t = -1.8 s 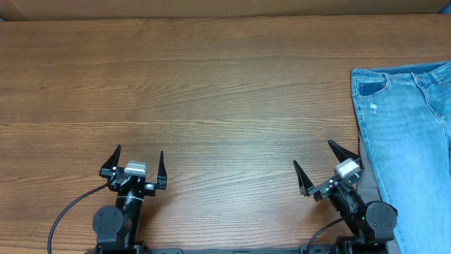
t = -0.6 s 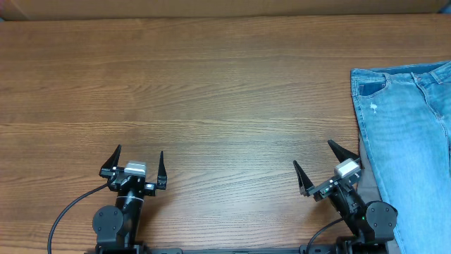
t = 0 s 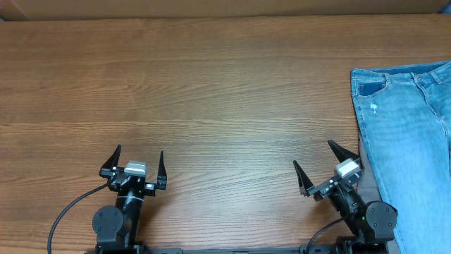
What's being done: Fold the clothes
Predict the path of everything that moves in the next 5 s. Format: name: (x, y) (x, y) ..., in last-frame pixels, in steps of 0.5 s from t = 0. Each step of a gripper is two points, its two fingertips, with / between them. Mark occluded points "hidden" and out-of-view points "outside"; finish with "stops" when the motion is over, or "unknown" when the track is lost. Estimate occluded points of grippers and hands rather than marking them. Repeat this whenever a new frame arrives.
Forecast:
robot's left gripper: (121, 146)/(160, 151) (121, 146)/(160, 151) (139, 139)/(177, 155) (117, 133)/(160, 142) (109, 100)/(151, 100) (128, 105)/(164, 103) (129, 108)/(165, 106) (129, 109)/(165, 107) (129, 115)/(165, 112) stops
robot's right gripper: (294, 162)/(327, 142) (294, 162)/(326, 142) (292, 165)/(322, 142) (312, 141)/(345, 130) (312, 91)/(348, 89) (317, 70)/(351, 79) (341, 78)/(364, 89) (344, 87)/(364, 97) (345, 93)/(362, 101) (354, 96)/(362, 100) (373, 84)/(373, 84)

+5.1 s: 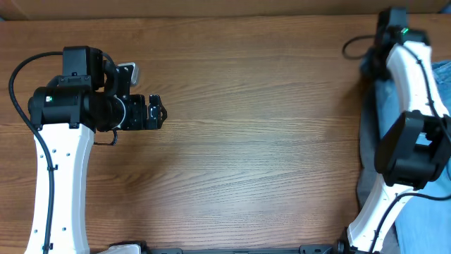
light blue jeans: (419, 151) (408, 138) (319, 142) (283, 144) (283, 144) (274, 144) (260, 144) (238, 145) (195, 150) (180, 152) (180, 152)
robot's left gripper: (129, 117)/(165, 114) (121, 114)/(158, 111) (32, 85)/(81, 72) (84, 69)/(128, 66) (168, 65)/(194, 70) (184, 89)/(196, 90) (175, 87)/(175, 87) (131, 96)/(131, 96) (44, 127)/(47, 124) (20, 90)/(37, 76) (56, 68)/(75, 61)
robot's right gripper: (383, 69)/(383, 69) outside (173, 78)/(201, 61) (254, 21)/(298, 15) (282, 37)/(322, 33) (290, 51)/(322, 48) (292, 53)/(323, 51) (293, 56)/(324, 53) (293, 56)/(324, 54) (345, 27)/(384, 46) (334, 74)/(345, 80)

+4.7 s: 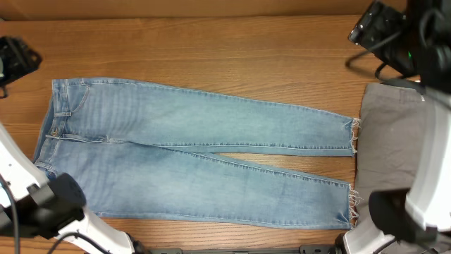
light blue jeans: (180, 152) (180, 152) (180, 151) (179, 150) (178, 150) (177, 149) (177, 148) (176, 147) (176, 147) (176, 147) (168, 148)
robot's left gripper: (24, 66)/(44, 55) (67, 73)/(84, 67) (66, 75)/(86, 68) (77, 72)/(100, 65) (98, 66)/(122, 62) (105, 65)/(131, 62) (109, 68)/(132, 66) (95, 70)/(119, 67) (84, 95)/(94, 92) (70, 125)/(70, 125) (53, 139)/(53, 139)
robot's right gripper: (354, 30)/(386, 50) (323, 105)/(329, 108) (317, 117)/(318, 118) (318, 90)/(318, 90) (344, 82)/(344, 82) (338, 108)/(338, 108) (337, 81)/(337, 81) (331, 73)/(331, 73) (354, 30)/(354, 30) (346, 55)/(346, 55) (348, 60)/(349, 60)

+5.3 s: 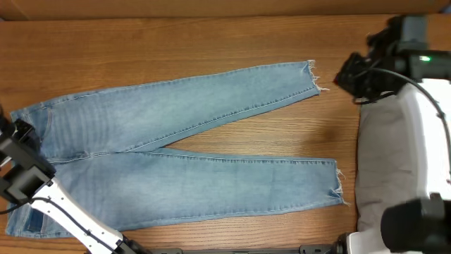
light blue jeans: (156, 151) (156, 151) (156, 151) (156, 151) (158, 151) (158, 151) (158, 151) (158, 151) (158, 151) (160, 148) (169, 144)
robot's left gripper: (37, 154)/(37, 153) (14, 113)/(24, 104) (26, 94)/(39, 85) (11, 101)/(31, 88) outside (8, 131)/(37, 105) (24, 120)/(56, 97) stops
robot's right gripper: (330, 84)/(331, 85) (298, 86)/(300, 87) (308, 81)/(308, 81) (323, 84)/(324, 85) (350, 39)/(381, 56) (327, 70)/(339, 76) (256, 106)/(270, 108) (302, 71)/(323, 78) (309, 83)/(321, 87) (316, 68)/(316, 68) (324, 46)/(333, 49)

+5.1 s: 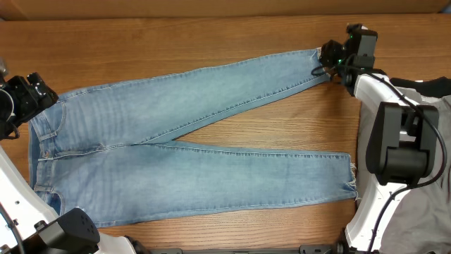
robot's left gripper: (24, 119)/(57, 96) outside/(18, 132) (3, 210)/(19, 172) (39, 229)/(49, 203) (40, 232)/(46, 216) (32, 241)/(36, 223) (37, 225)/(39, 216) (38, 220)/(38, 219) stops
robot's right gripper: (323, 48)/(336, 55) (349, 27)/(372, 37) (333, 80)/(355, 93) (324, 107)/(343, 119) (318, 114)/(338, 128) (318, 112)/(339, 126) (318, 110)/(339, 125) (334, 117)/(350, 131) (344, 163)/(354, 177) (346, 186)/(354, 199) (347, 188)/(352, 197)

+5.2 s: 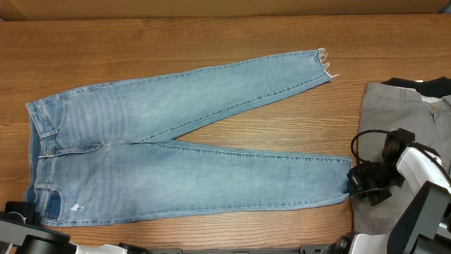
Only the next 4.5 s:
robot's left gripper: (38, 220)/(38, 219) (46, 220)/(46, 219) (44, 220)/(44, 218) (37, 220)/(38, 215) (32, 221)/(33, 213) stops
robot's right gripper: (349, 194)/(349, 194) (367, 164)/(367, 164) (353, 160)/(368, 179) (336, 190)/(346, 206) (330, 186)/(341, 202) (339, 171)/(351, 187) (360, 184)/(368, 202) (341, 168)/(353, 187) (327, 191)/(334, 205) (333, 195)/(333, 196)

